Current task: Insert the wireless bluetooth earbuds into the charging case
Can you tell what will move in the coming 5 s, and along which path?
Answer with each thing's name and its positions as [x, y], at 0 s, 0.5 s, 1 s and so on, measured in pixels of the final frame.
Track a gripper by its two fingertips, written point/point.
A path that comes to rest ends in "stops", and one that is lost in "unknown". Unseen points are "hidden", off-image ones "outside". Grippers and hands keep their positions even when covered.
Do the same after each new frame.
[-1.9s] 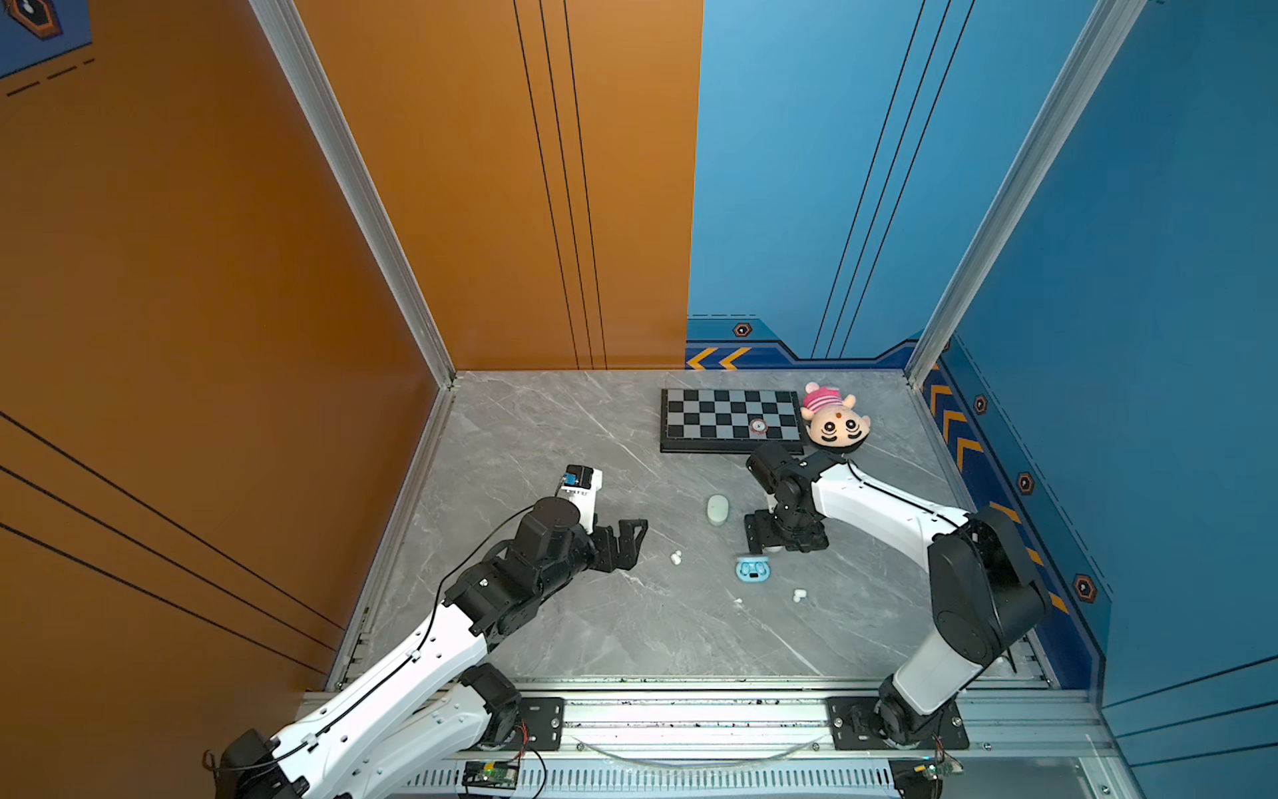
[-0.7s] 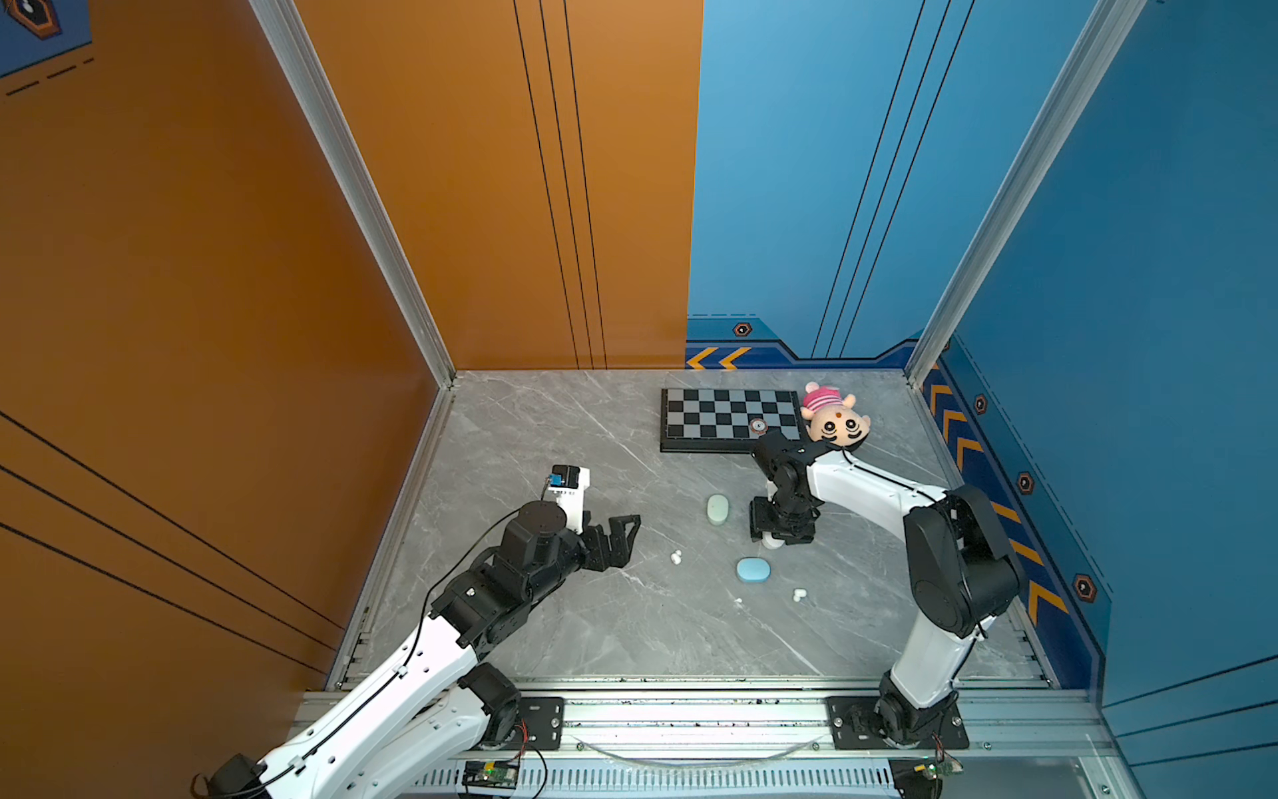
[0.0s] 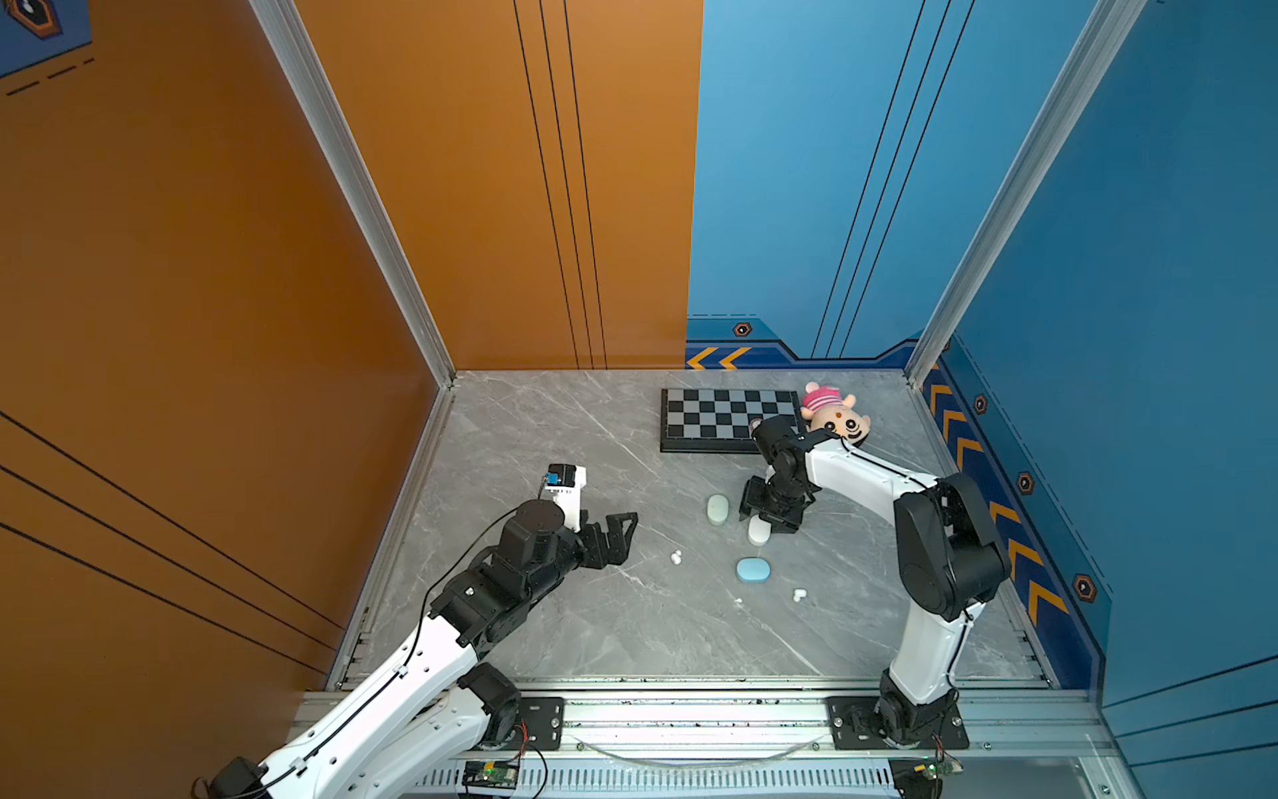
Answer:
robot's right gripper: [741, 519]/[770, 530] [728, 509]/[754, 521] [749, 521]/[761, 484] [744, 529]/[746, 494] [751, 470]/[789, 439] [804, 448]/[830, 457] [737, 526]/[766, 539] [731, 530]/[754, 540] [727, 523]/[747, 530] [729, 526]/[751, 531] [731, 527]/[759, 530]

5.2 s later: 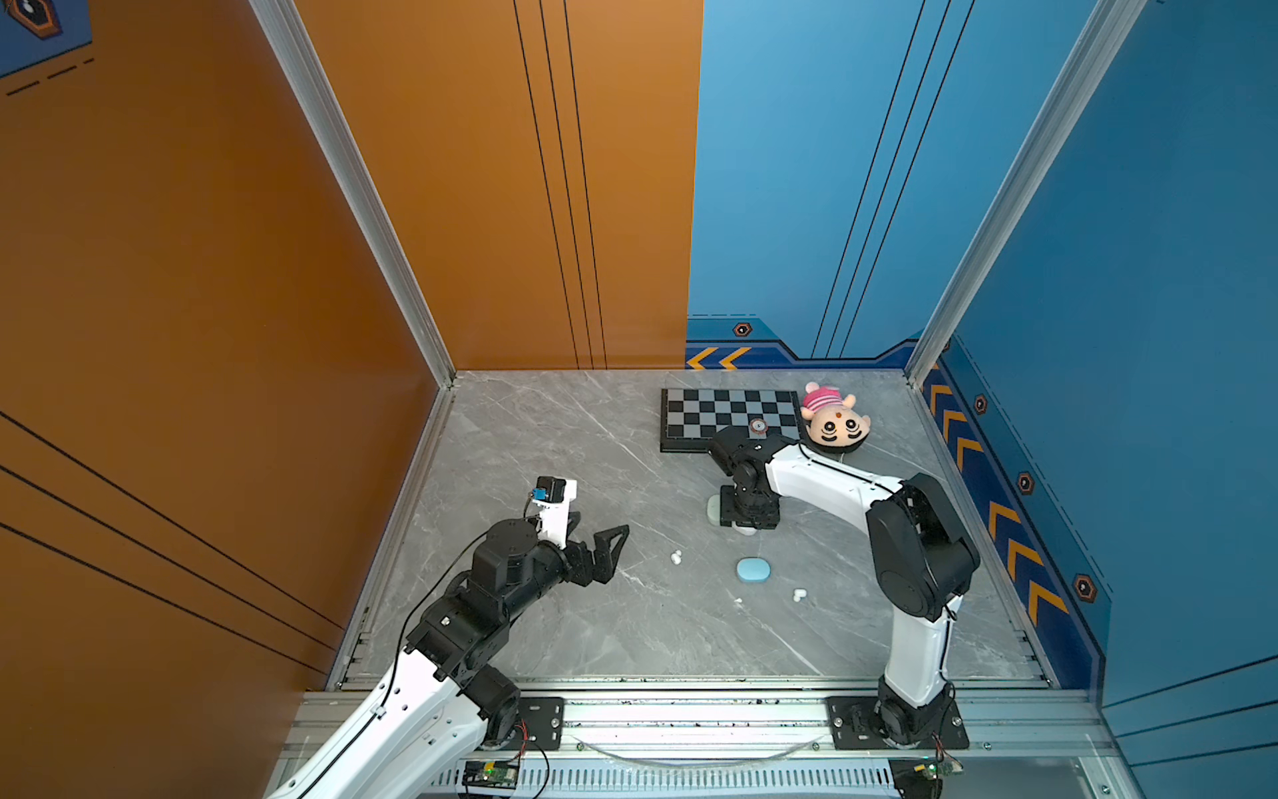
white charging case: [743, 527] [743, 527] [743, 527] hidden hidden hidden hidden hidden [707, 507] [702, 522] [697, 538]
robot's left gripper: [581, 516]/[626, 529] [579, 515]/[625, 528] [579, 515]/[625, 528] [579, 515]/[625, 528] [579, 515]/[625, 528] [580, 515]/[625, 528] [580, 516]/[626, 528] [583, 517]/[628, 531] [618, 520]/[651, 555] [651, 515]/[668, 558] [674, 537]/[681, 577]
robot's right gripper: [729, 523]/[756, 525] [727, 527]/[752, 520] [743, 519]/[764, 503] [738, 537]/[758, 519] [738, 540]/[754, 526] [737, 539]/[754, 524] [739, 534]/[752, 523] [739, 527]/[751, 516] [719, 522]/[728, 508] [706, 546]/[707, 526] [704, 559]/[701, 538]

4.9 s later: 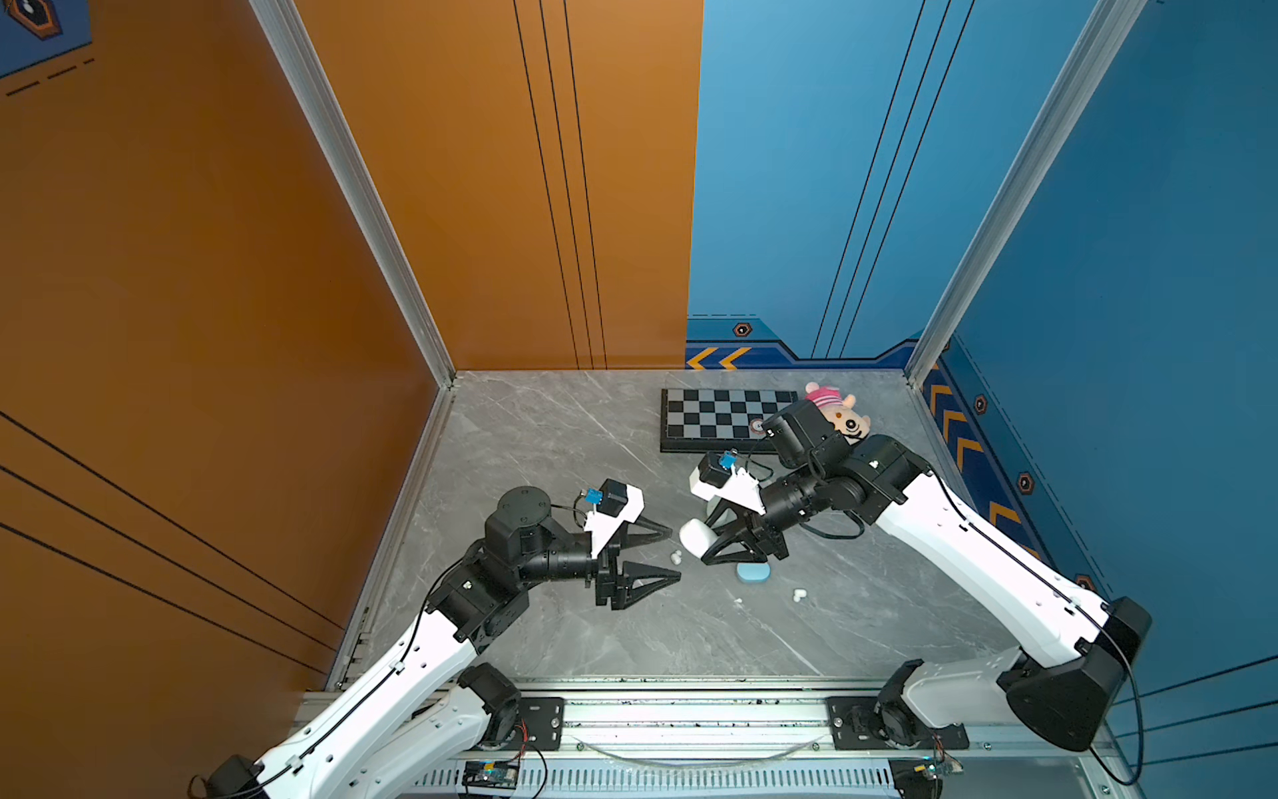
robot's left gripper: [671, 535]/[679, 576] [682, 538]/[687, 570] [687, 544]/[690, 567] [688, 542]/[692, 566] [686, 538]/[691, 561] stops
robot's right gripper: [704, 559]/[701, 538] [699, 571]/[695, 549] [695, 572]/[691, 551] [696, 571]/[693, 548] [697, 563]/[696, 533] [697, 554]/[699, 521] [697, 547]/[702, 515] [696, 524]/[703, 493] [703, 526]/[706, 507] [708, 518]/[708, 514] [710, 506]/[711, 503]

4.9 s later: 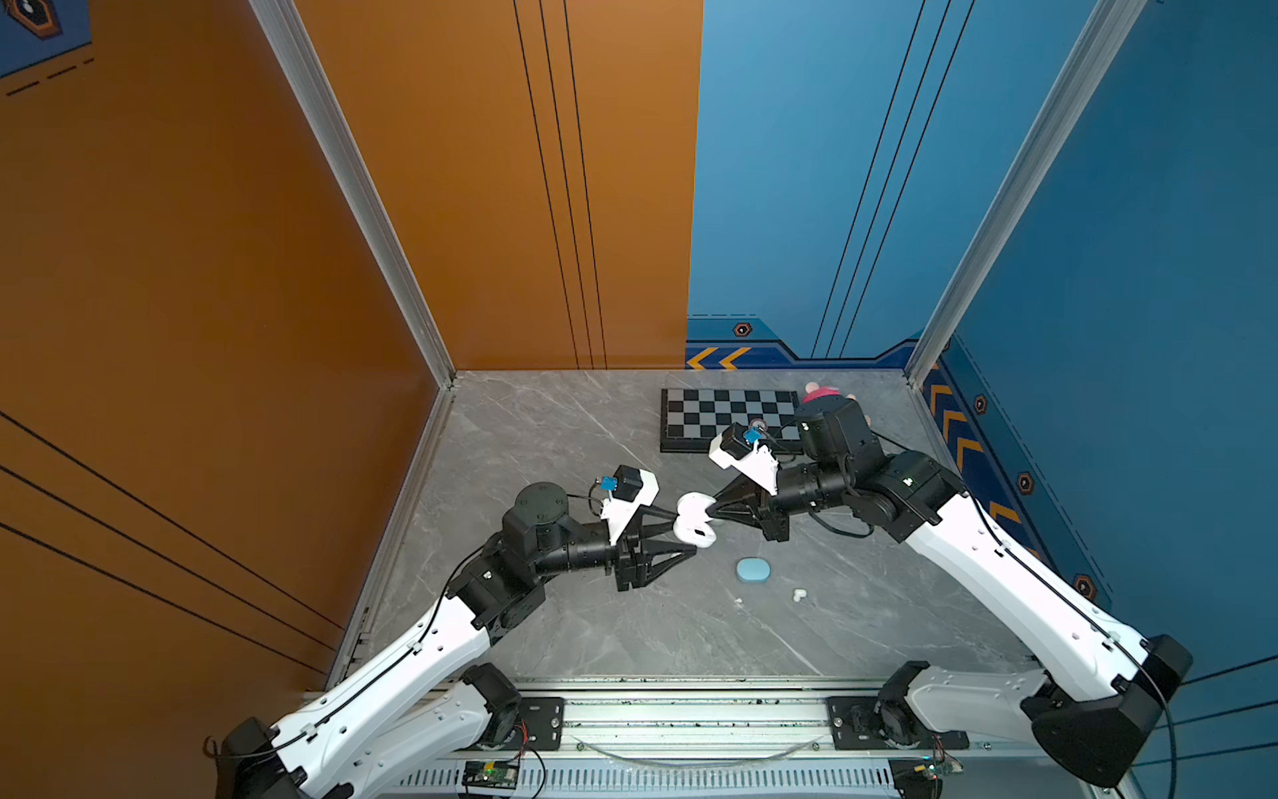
white charging case: [695, 521] [701, 507] [693, 516] [693, 517] [689, 516] [663, 512] [630, 517] [617, 525] stops
robot's left gripper: [685, 522]/[695, 550] [668, 498]/[688, 539] [668, 476]/[684, 504] [683, 491]/[690, 505] [690, 495]/[692, 500] [651, 493]/[654, 496] [615, 501]/[619, 504] [601, 509]/[605, 512] stops
robot's right gripper: [708, 510]/[709, 507] [716, 498]/[718, 494] [708, 503]/[709, 499] [707, 506]/[708, 502] [706, 504]/[709, 495] [733, 448]/[753, 433] [710, 510]/[730, 520] [669, 550]/[686, 572] [653, 548]/[665, 572] [673, 529]/[683, 550] [668, 513]/[689, 525]

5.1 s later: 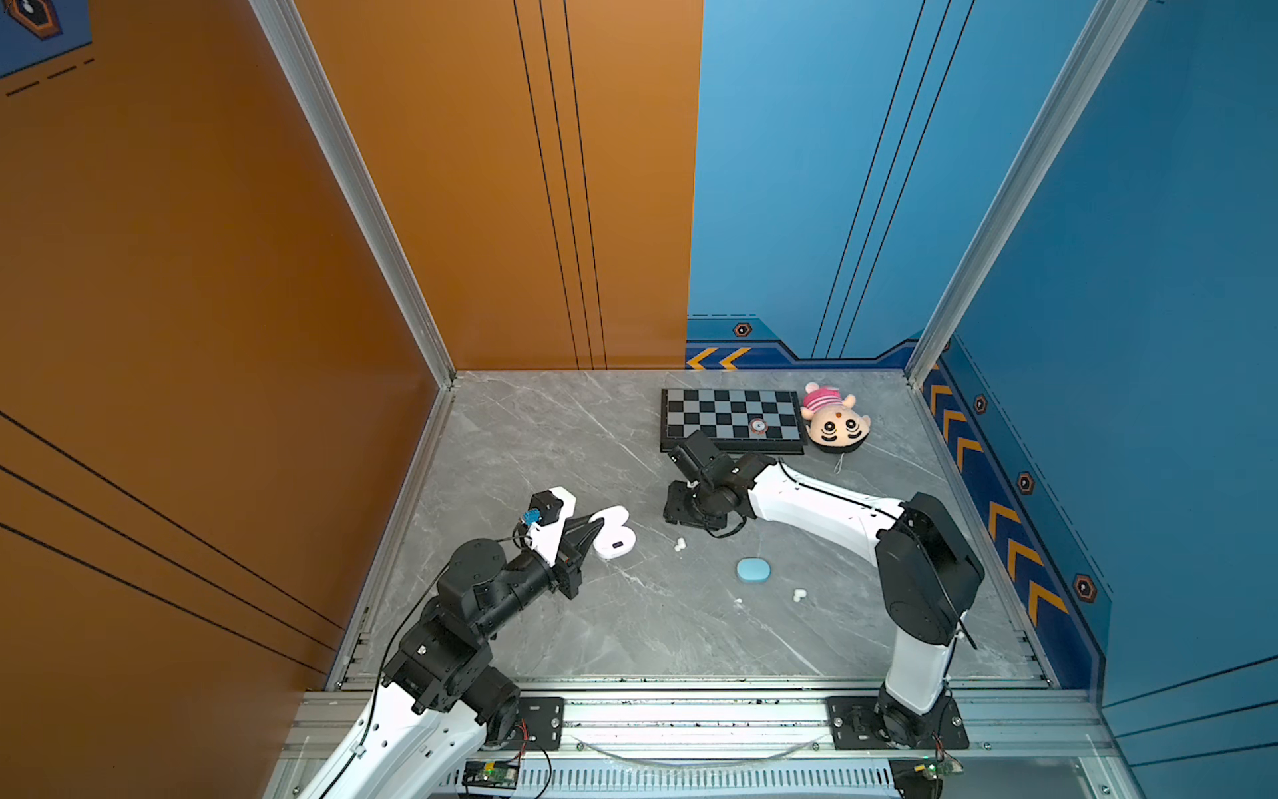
white charging case: [613, 531] [617, 531] [617, 531] [617, 530] [620, 527] [627, 520] [643, 503] [653, 493] stops
white earbud: [679, 545] [679, 545] [680, 546] [680, 547] [683, 539] [687, 518] [695, 477] hidden hidden hidden hidden
robot's left gripper: [599, 517]/[603, 520] [603, 517]/[606, 519] [604, 515]/[608, 518] [603, 515]/[607, 518] [603, 515]/[607, 518] [609, 510]/[612, 512] [629, 489]/[632, 492] [640, 476]/[643, 479] stops
robot's right gripper: [665, 513]/[689, 518] [677, 539]/[694, 538] [671, 543]/[684, 542] [674, 543]/[688, 541] [677, 544]/[683, 543] [682, 532]/[687, 531] [695, 468]/[700, 467] [658, 478]/[663, 478] [651, 486]/[656, 486] stops

